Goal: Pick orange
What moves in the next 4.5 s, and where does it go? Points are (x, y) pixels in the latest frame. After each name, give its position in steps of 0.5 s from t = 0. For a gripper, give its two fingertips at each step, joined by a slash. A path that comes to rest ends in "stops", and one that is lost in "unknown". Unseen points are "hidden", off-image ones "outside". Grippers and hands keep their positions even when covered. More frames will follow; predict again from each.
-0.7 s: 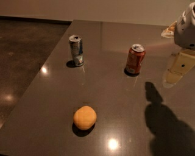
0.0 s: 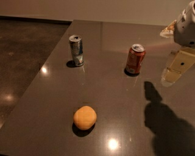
orange: (85, 118) (85, 118) (85, 118) (85, 118) (85, 118) (85, 118) (85, 118) (85, 115) (91, 102) (95, 92)
robot gripper: (161, 34)/(166, 84) (143, 45)/(152, 100) (125, 56)/(138, 116) (108, 72)/(120, 133) (97, 83)/(107, 144) (89, 92)/(98, 147) (82, 101)/(88, 141) (81, 104)/(84, 130) (86, 91)/(90, 117) (90, 80)/(95, 106)

